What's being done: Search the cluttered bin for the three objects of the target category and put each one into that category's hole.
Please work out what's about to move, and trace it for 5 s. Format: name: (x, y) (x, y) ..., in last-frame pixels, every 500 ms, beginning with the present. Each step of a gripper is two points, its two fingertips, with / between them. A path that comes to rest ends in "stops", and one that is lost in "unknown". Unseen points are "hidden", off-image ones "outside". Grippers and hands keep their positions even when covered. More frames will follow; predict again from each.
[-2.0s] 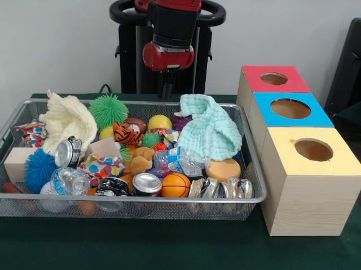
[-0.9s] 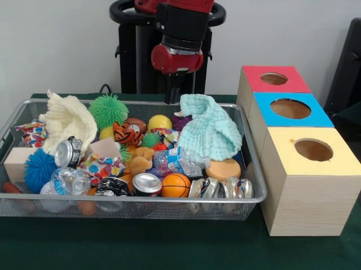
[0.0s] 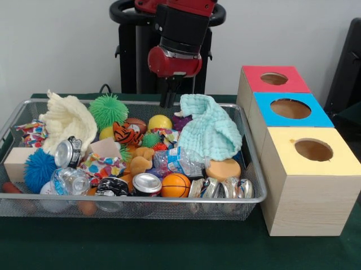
gripper: (165, 107)/(165, 107) (164, 105)/(148, 105) (159, 105)/(144, 105) (171, 113)/(160, 116) (182, 120)/(174, 124) (188, 123)/(182, 128) (192, 132)/(187, 138) (190, 138)/(184, 145) (176, 137)/(169, 143) (165, 127)/(157, 130) (166, 135)/(158, 139)

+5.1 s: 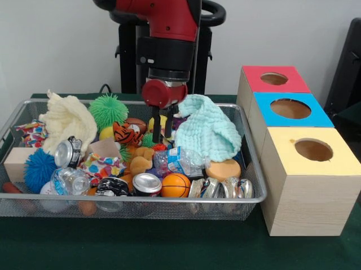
clear plastic bottle with blue label: (179, 161) (180, 162) (181, 164) (181, 165) (181, 165) (181, 165) (181, 165) (181, 166) (177, 168) stops
small orange basketball: (176, 187) (176, 187) (177, 188) (176, 190) (176, 191) (176, 191) (176, 191) (176, 191) (175, 194) (174, 198) (174, 198)
gripper: (166, 138)/(159, 143) (168, 150)/(160, 155) (170, 154)/(162, 160) (177, 151)/(169, 156) (197, 138)/(189, 142) (198, 143)/(191, 147) (197, 152)/(191, 158) (185, 161)/(179, 167) (167, 169)/(159, 175) (168, 174)/(160, 180) (172, 171)/(164, 177)

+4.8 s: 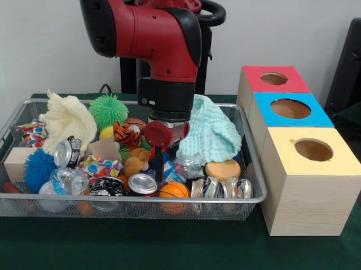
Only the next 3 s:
clear plastic bottle with blue label: (175, 170) (178, 171) (180, 171) (180, 171) (178, 173) (177, 169) (177, 163)
gripper: (170, 174)/(162, 180) (175, 170)/(167, 176) (183, 169)/(175, 174) (180, 169)/(173, 172) (176, 171)/(175, 171) (175, 170)/(174, 170) (175, 147)/(173, 147)

